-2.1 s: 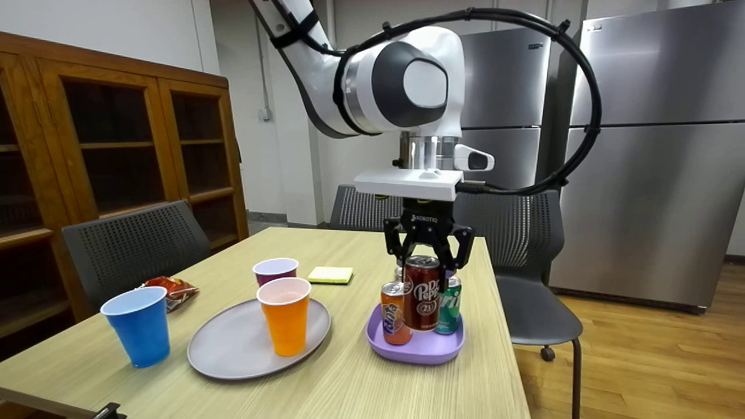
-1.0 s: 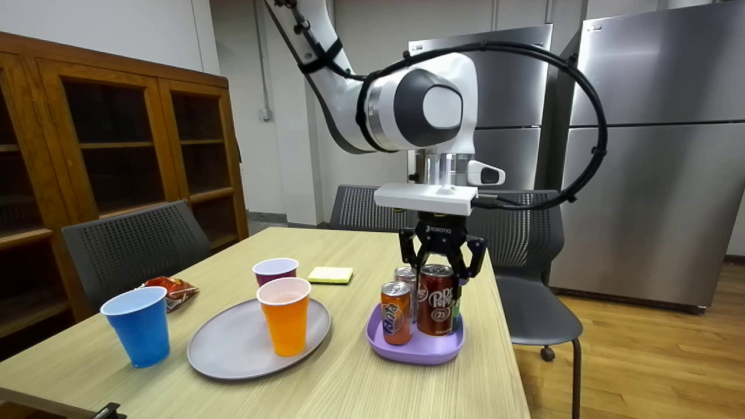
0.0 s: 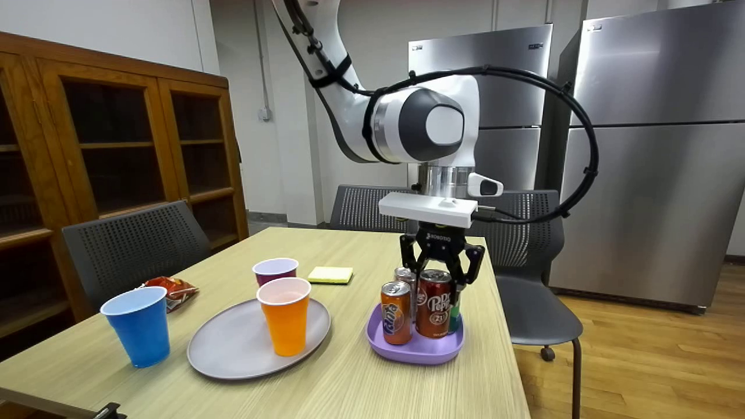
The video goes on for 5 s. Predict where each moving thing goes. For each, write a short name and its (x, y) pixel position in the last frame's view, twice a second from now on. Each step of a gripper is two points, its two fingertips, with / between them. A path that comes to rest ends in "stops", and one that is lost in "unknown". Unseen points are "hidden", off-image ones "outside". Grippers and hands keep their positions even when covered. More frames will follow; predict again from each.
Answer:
Dr Pepper can: (433, 304) (432, 307) (431, 311) (431, 314) (430, 315) stops
gripper: (454, 303)/(422, 295) (450, 309)/(419, 300) (449, 313)/(418, 305) (450, 313)/(419, 305) (448, 316)/(417, 308) (448, 318)/(418, 309) (457, 313)/(412, 302) (464, 303)/(419, 293) (468, 278)/(421, 269) (442, 245)/(396, 239) (389, 218)/(346, 216)

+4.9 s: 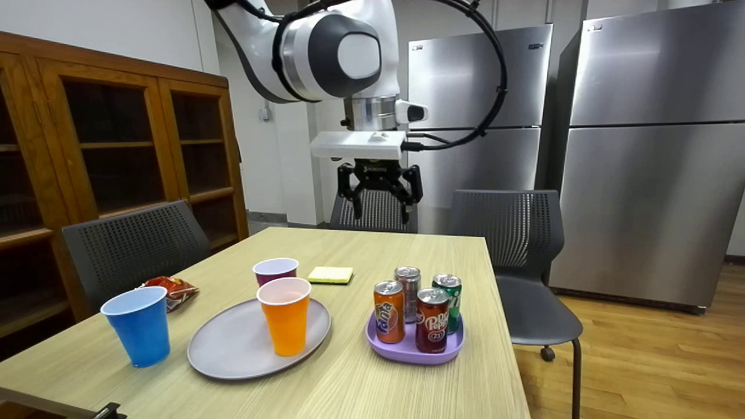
gripper: (405, 223)/(361, 220) (343, 209)/(300, 209) (274, 207)/(230, 209) (204, 217)/(154, 225) (141, 243)/(80, 257) (110, 282)/(38, 302) (109, 299)/(33, 322) (119, 298)/(47, 322) (128, 302)/(60, 325) (130, 308)/(63, 329) (121, 320)/(79, 334)

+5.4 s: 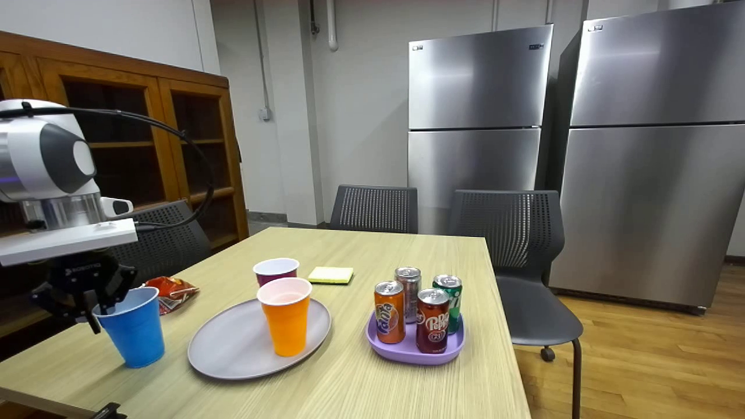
blue plastic cup: (133, 326) (134, 325) (137, 318) (148, 302) (162, 293) (178, 290) (196, 290) (210, 293) (221, 299) (224, 304) (223, 306)
gripper: (108, 326)/(98, 330) (108, 325)/(104, 326) (113, 314)/(109, 315) (124, 298)/(120, 299) (139, 289)/(135, 290) (154, 286)/(151, 287) (174, 286)/(171, 287) (188, 288)/(185, 289) (201, 294)/(199, 294) (205, 298)/(203, 299) (217, 294)/(192, 302)

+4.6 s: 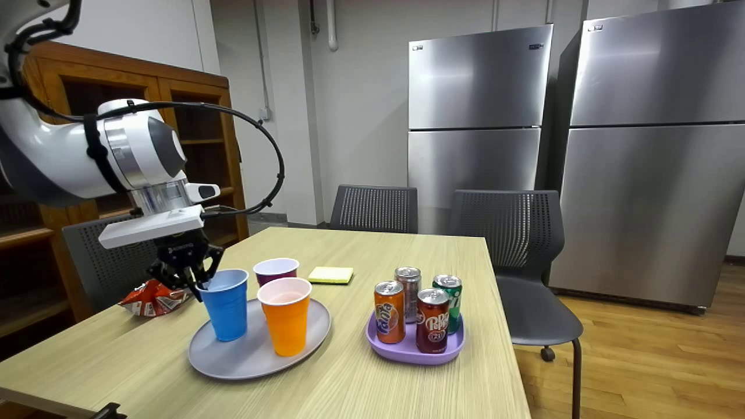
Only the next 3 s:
gripper: (206, 299)/(202, 300) (220, 293)/(189, 302) (226, 283)/(179, 298) (225, 271)/(177, 285) (227, 256)/(179, 270) (242, 241)/(194, 252) (261, 235)/(215, 244)

